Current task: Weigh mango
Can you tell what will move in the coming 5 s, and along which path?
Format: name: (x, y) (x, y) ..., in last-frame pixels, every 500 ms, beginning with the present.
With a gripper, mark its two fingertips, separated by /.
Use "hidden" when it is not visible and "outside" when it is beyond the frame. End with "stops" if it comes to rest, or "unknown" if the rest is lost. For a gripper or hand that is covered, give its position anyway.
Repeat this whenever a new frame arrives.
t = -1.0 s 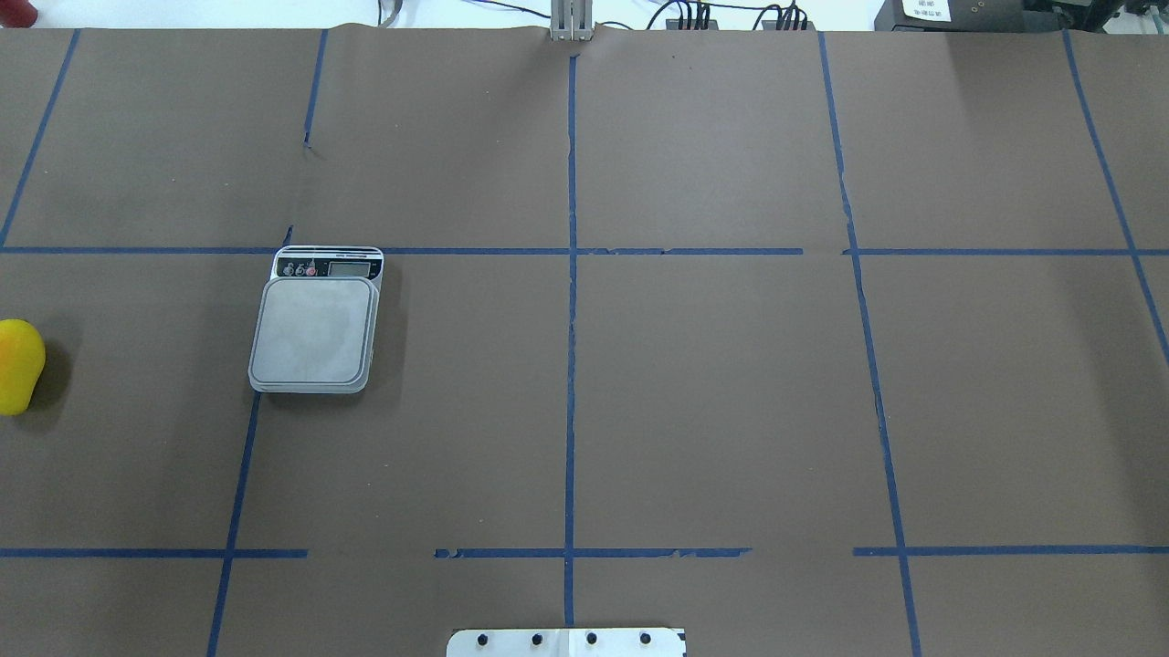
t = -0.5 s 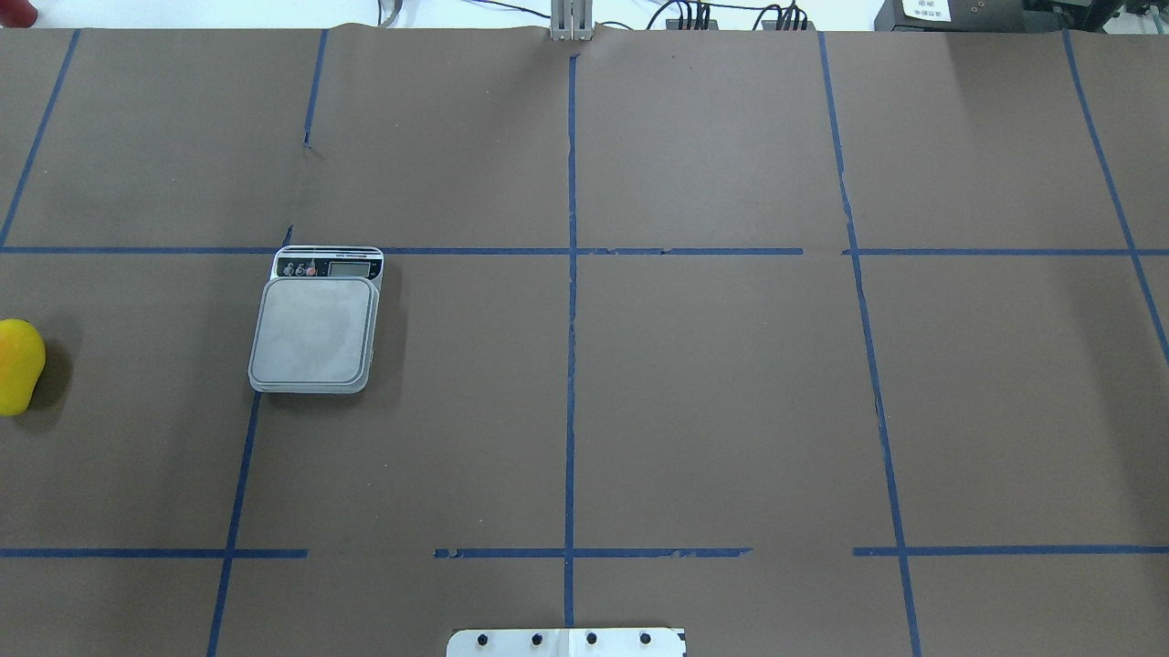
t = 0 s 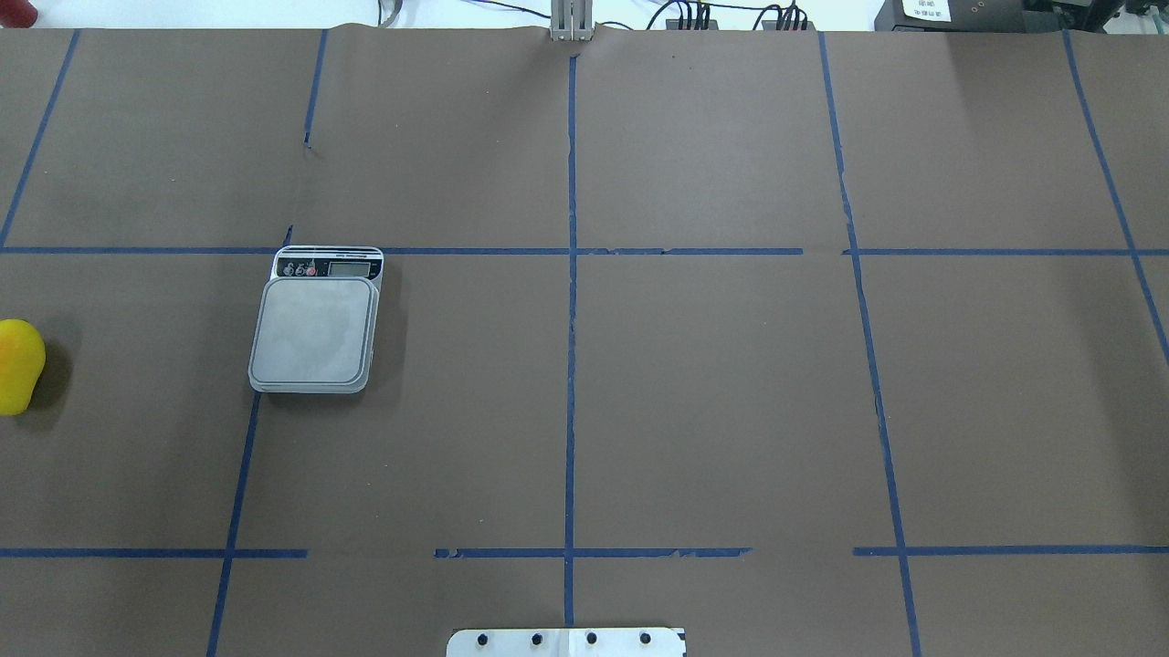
robot's left gripper: outside outside outside outside outside outside outside/(13, 317) outside/(34, 337) outside/(49, 350) outside/(53, 360) (27, 347)/(66, 347)

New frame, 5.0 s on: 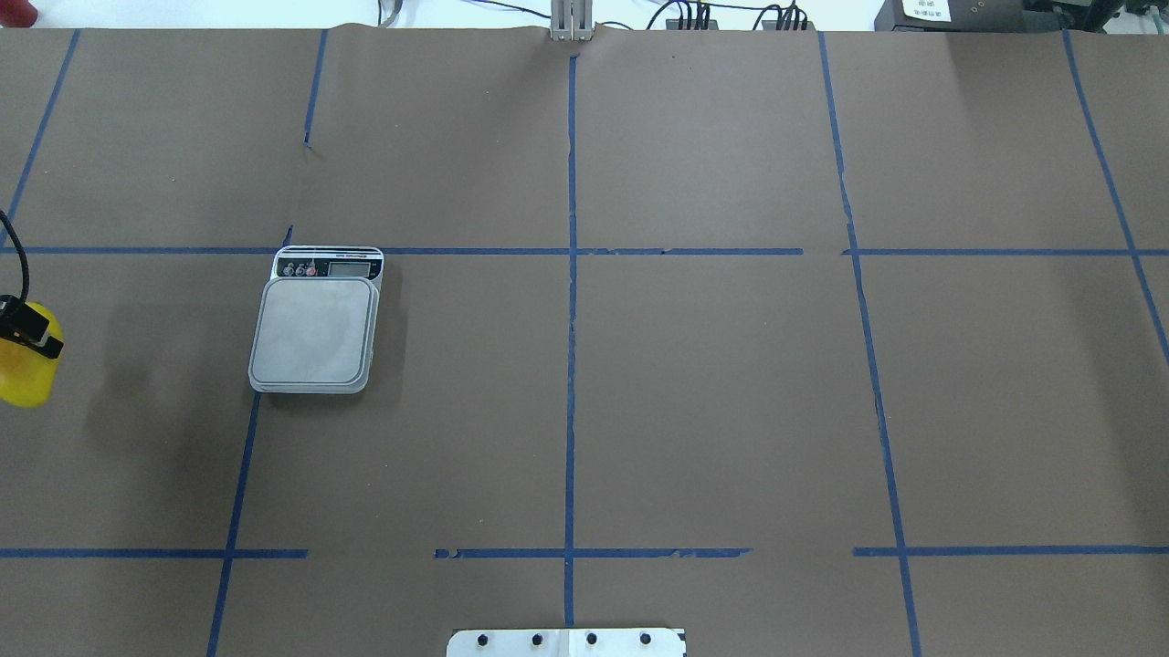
yellow mango: (27, 354) (95, 321) (275, 301) (284, 302) (294, 303) stops
robot's left gripper: (29, 345)/(68, 345) (154, 300)/(194, 295) (267, 302)/(308, 296) (290, 304)/(331, 299) (283, 307)/(334, 301) (250, 286)/(312, 278) (45, 267)/(110, 273) outside outside outside outside

